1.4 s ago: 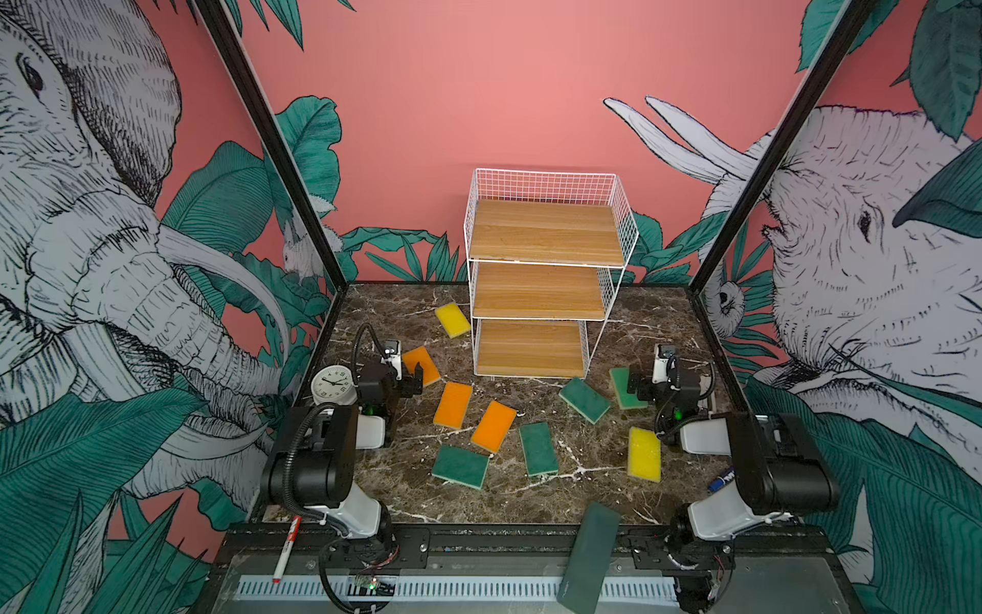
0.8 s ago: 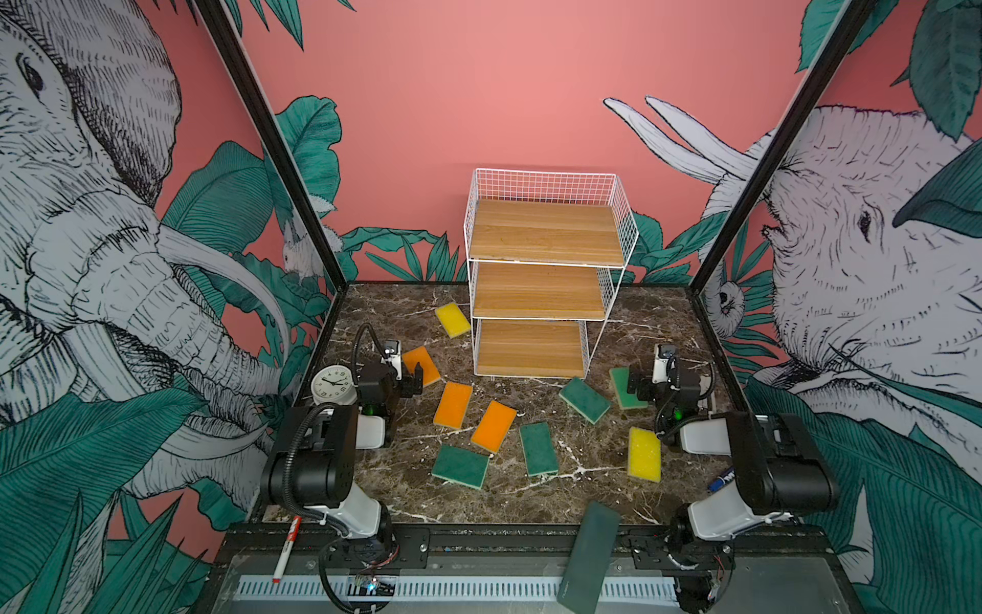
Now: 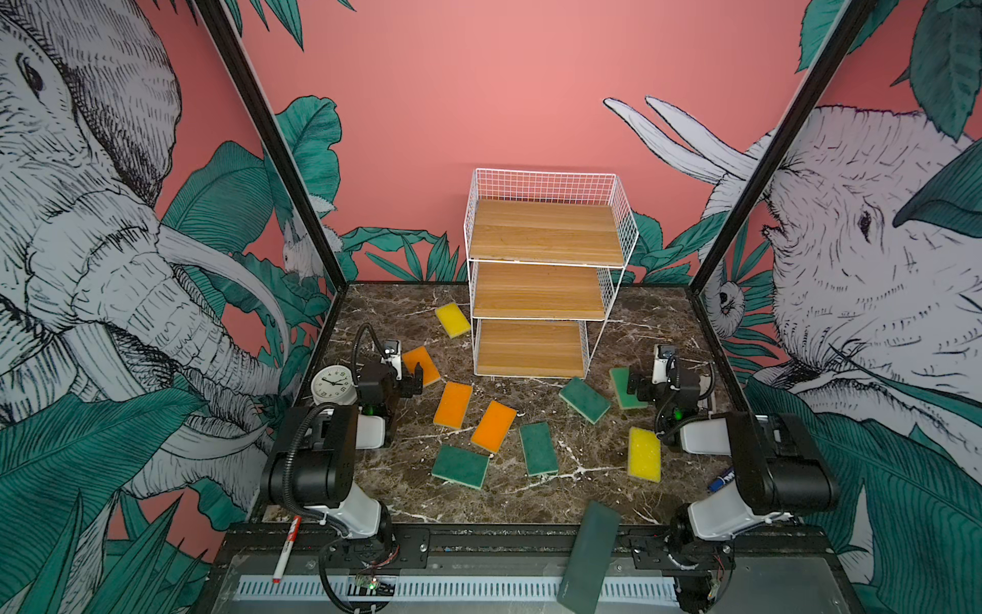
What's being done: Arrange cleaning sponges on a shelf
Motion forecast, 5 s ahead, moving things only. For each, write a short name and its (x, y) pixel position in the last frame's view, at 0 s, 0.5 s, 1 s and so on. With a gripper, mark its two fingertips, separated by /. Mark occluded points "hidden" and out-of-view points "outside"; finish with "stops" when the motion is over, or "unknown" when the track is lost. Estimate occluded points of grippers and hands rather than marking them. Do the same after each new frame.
robot's left gripper: (383, 362)/(419, 365) (379, 358)/(416, 360) (365, 353)/(402, 350) (372, 365)/(405, 357) (373, 376)/(404, 366) (372, 382)/(402, 371) (372, 383)/(402, 372) (372, 383)/(402, 372) (372, 383)/(403, 372) (376, 380)/(408, 371) (382, 378)/(414, 370)
robot's right gripper: (629, 368)/(665, 367) (633, 363)/(671, 362) (637, 361)/(676, 366) (639, 415)/(677, 427) (632, 456)/(671, 471) (628, 470)/(668, 485) (628, 472)/(662, 483) (628, 472)/(660, 482) (621, 469)/(655, 480) (614, 461)/(648, 473) (616, 457)/(653, 474)

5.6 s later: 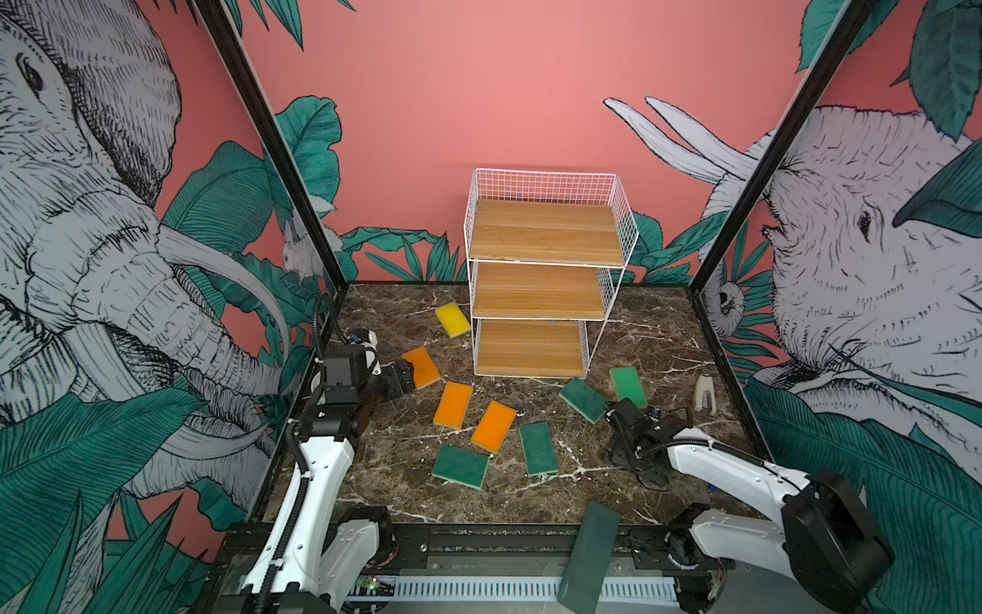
yellow sponge: hidden hidden hidden (572, 364) (563, 324) (582, 256) (588, 223) (591, 209) (586, 210) (591, 210) (585, 220)
robot's left gripper: (381, 376)/(413, 367) (380, 377)/(412, 368) (374, 365)/(408, 358) (366, 348)/(402, 342) (370, 332)/(406, 327) (373, 323)/(409, 319) (375, 318)/(410, 313) (379, 315)/(412, 308) stops
robot's right gripper: (616, 455)/(651, 472) (619, 457)/(640, 465) (606, 449)/(628, 454) (576, 415)/(598, 414) (561, 359)/(583, 354) (574, 295)/(596, 290) (582, 258)/(603, 254) (583, 238)/(603, 237) (576, 241)/(597, 240) (579, 240)/(606, 242) (574, 241)/(606, 243)

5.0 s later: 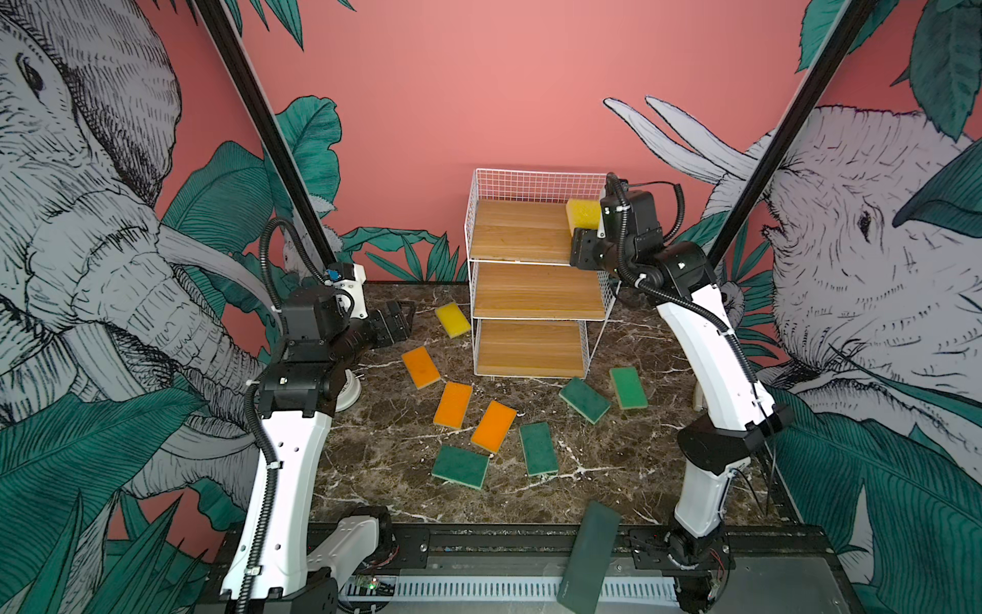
robot's left gripper: (382, 313)/(415, 305) (381, 313)/(415, 306) (381, 314)/(415, 307) (379, 318)/(414, 312) (385, 360)/(419, 353) (396, 391)/(428, 384) (401, 392)/(432, 384) (403, 389)/(434, 381) (405, 388)/(436, 380) (406, 389)/(437, 381) (408, 396)/(439, 388)
robot's right gripper: (573, 241)/(606, 243) (572, 239)/(606, 243) (570, 243)/(606, 246) (573, 259)/(612, 260) (577, 337)/(612, 335) (595, 412)/(631, 411) (583, 419)/(619, 418) (579, 414)/(615, 409) (578, 411)/(612, 403) (570, 414)/(601, 408) (564, 422)/(595, 416)

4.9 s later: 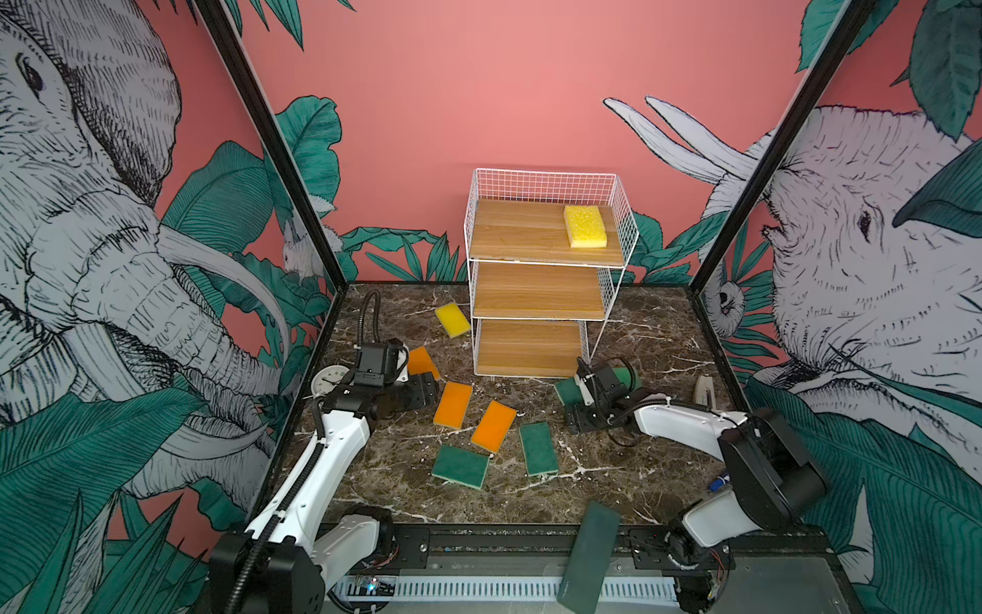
dark green sponge: (574, 398) (574, 398) (574, 398) (569, 380) (539, 331) (531, 287) (538, 240) (527, 215) (535, 209) stops
robot's left gripper: (409, 396)/(439, 388) (407, 397)/(438, 389) (405, 395)/(436, 387) (401, 385)/(432, 378) (391, 369)/(425, 363) (391, 367)/(425, 362) (395, 360)/(428, 354) (403, 343)/(435, 337) stops
robot's right gripper: (564, 422)/(594, 416) (572, 419)/(596, 415) (579, 430)/(601, 426) (574, 415)/(596, 410) (531, 369)/(554, 359) (530, 330)/(553, 319) (547, 275)/(572, 265) (521, 252)/(544, 246) (529, 241)/(551, 240) stops

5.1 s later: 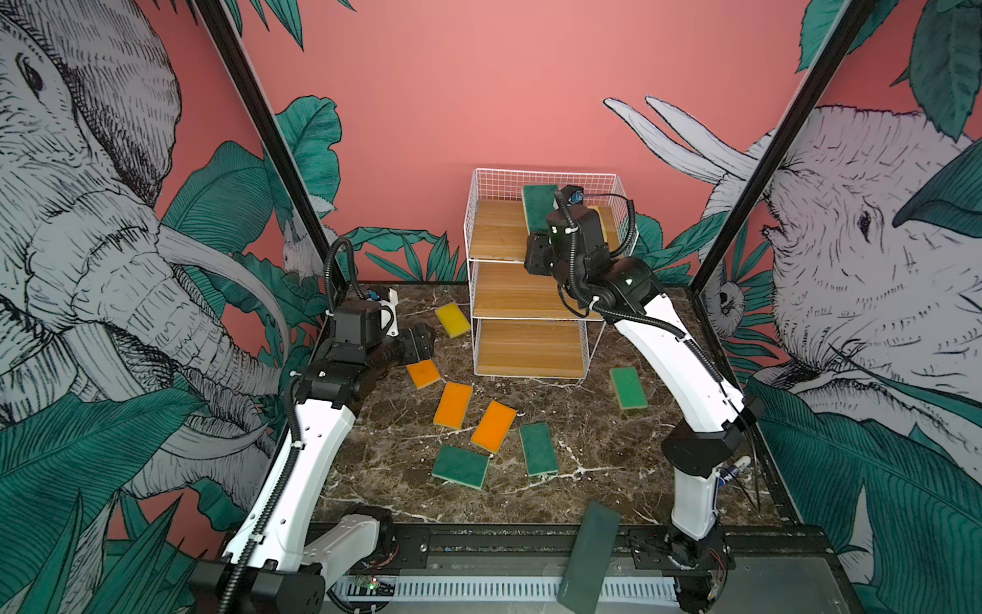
robot's right gripper: (529, 239)/(555, 243) (526, 237)/(557, 242) (517, 237)/(556, 244) (524, 252)/(560, 255) (526, 238)/(545, 235) (522, 242)/(538, 239) (523, 238)/(540, 235) stops

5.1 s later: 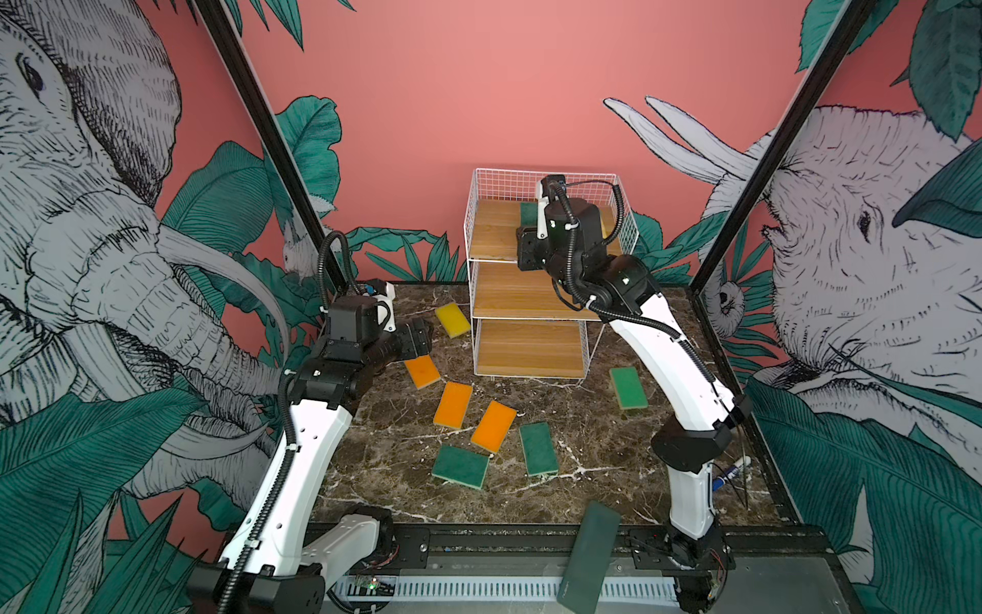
orange sponge: (453, 405) (453, 405) (453, 405) (453, 405) (453, 405) (452, 405) (451, 405) (439, 384) (427, 340) (495, 261) (526, 200)
robot's left gripper: (400, 332)/(433, 326) (399, 344)/(433, 340) (414, 392)/(449, 392) (427, 425)/(461, 425) (429, 421)/(463, 422) (432, 420)/(464, 420) (436, 420)/(456, 419) (423, 409)/(443, 409) (403, 368)/(427, 368) (469, 289)/(493, 293) (505, 232)/(532, 232)
robot's right gripper: (516, 231)/(537, 230) (529, 246)/(567, 238) (574, 345)/(618, 329) (587, 400)/(627, 402) (585, 413)/(624, 419) (592, 412)/(632, 419) (598, 416)/(639, 422) (601, 417)/(642, 423) (597, 410)/(637, 415) (592, 405)/(632, 410) (590, 405)/(629, 410)

